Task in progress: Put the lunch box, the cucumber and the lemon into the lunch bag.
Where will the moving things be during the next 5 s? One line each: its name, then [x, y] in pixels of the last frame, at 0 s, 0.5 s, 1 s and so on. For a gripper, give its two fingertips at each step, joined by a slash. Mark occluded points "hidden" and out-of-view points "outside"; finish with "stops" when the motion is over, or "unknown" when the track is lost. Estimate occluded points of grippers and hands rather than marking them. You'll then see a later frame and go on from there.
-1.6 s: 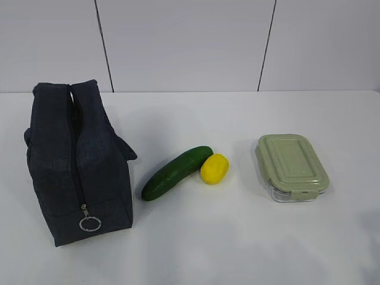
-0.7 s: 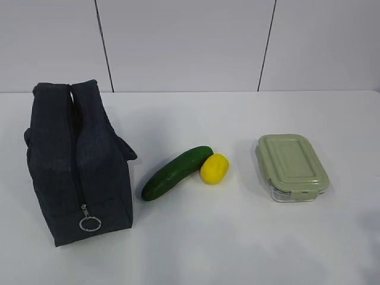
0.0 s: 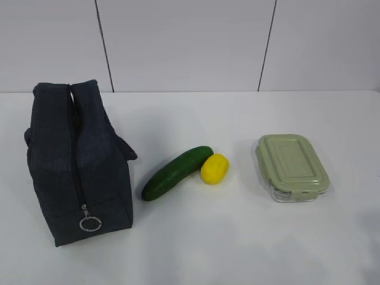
robot's right gripper: outside outside outside outside [320, 135]/[346, 135] [332, 113]/[348, 122] [331, 135]/[343, 142] [327, 121]/[339, 131] [330, 121]/[343, 129] [330, 119]/[343, 126] [326, 117]/[342, 127]

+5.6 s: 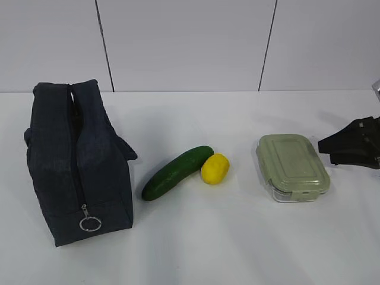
green-lidded lunch box: [293, 168] [293, 168] [293, 168] [293, 168] [293, 168] [293, 168] [293, 168] [289, 168] [287, 168] [283, 170] [281, 172]
robot's right gripper: [322, 148]/[332, 157] [319, 146]/[328, 154] [317, 135]/[326, 144] [318, 138]/[329, 148] [312, 149]/[323, 162] [310, 150]/[321, 163] [310, 150]/[320, 162] [296, 156]/[307, 167] [296, 160]/[305, 169] [295, 160]/[303, 169] [295, 160]/[302, 168]

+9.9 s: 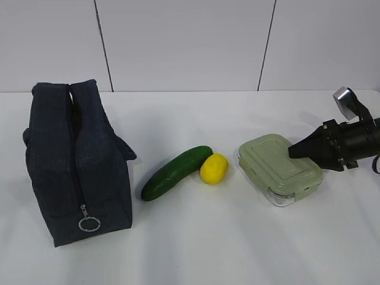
navy lunch bag: [78, 163] [78, 163] [78, 163] [78, 163] [78, 164] [71, 160] [71, 160] [83, 167] [84, 156] [84, 146] [83, 141]
green-lidded lunch box: [280, 169] [280, 164] [282, 151] [283, 147] [283, 146] [281, 137] [273, 121] [262, 103] [226, 92] [175, 75] [130, 60]
robot's left gripper: outside outside outside [20, 100]/[35, 83] [44, 111]/[44, 110] [42, 106]/[43, 106] [48, 96]/[48, 96] [62, 105]/[62, 105] [64, 100]/[64, 100] [60, 89]/[60, 89] [58, 84]/[58, 84]
robot's right gripper: [292, 153]/[300, 162] [291, 148]/[299, 157] [294, 133]/[302, 142] [295, 131]/[303, 140] [295, 131]/[303, 140] [296, 119]/[304, 129] [284, 111]/[291, 121] [276, 86]/[283, 99] [241, 69]/[250, 85] [189, 46]/[202, 62] [142, 39]/[161, 55]

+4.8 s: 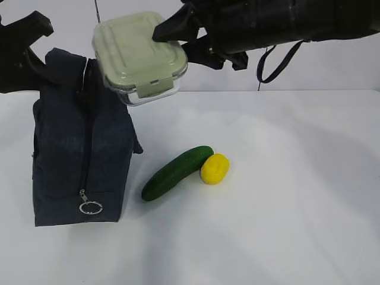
navy lunch bag: [83, 140] [84, 143] [71, 144] [67, 136] [98, 135] [90, 136] [92, 142] [95, 148] [93, 153] [81, 154] [76, 155]
green-lidded lunch box: [140, 58] [110, 64] [120, 80] [119, 93] [110, 108] [102, 114] [104, 133] [106, 152] [103, 167] [85, 171] [78, 174]
robot's left gripper: [58, 82]/[58, 82] [60, 85]/[60, 85] [61, 82]/[61, 82] [74, 69]/[74, 69] [89, 63]/[89, 63] [90, 61]/[90, 61] [90, 62]/[90, 61] [90, 66]/[90, 66] [70, 83]/[70, 83] [50, 91]/[50, 91] [48, 97]/[48, 97]
robot's right gripper: [157, 36]/[174, 53] [129, 39]/[150, 56] [134, 59]/[154, 72] [129, 74]/[150, 85] [115, 87]/[137, 96] [105, 91]/[128, 102] [93, 102]/[115, 112] [83, 90]/[113, 104] [75, 86]/[107, 96] [160, 125]/[179, 119] [197, 134]/[203, 112]

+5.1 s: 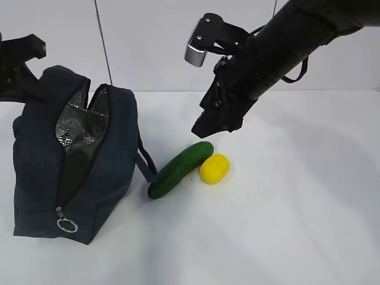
green-lidded lunch box: [77, 174] [75, 174] [73, 175] [73, 175] [73, 175] [72, 175] [71, 175] [69, 175] [71, 175] stops
green cucumber: [180, 169] [181, 169] [182, 169] [181, 169] [180, 167] [177, 159] [173, 151] [175, 118] [189, 97] [209, 103] [180, 73]
robot's right gripper: [197, 133]/[203, 111] [203, 155]/[198, 130] [194, 169]/[181, 145] [184, 176]/[171, 153] [185, 180]/[171, 158] [187, 181]/[174, 163] [177, 170]/[166, 154] [186, 131]/[175, 113] [194, 109]/[183, 89] [234, 121]/[222, 104] [177, 83]/[175, 64]

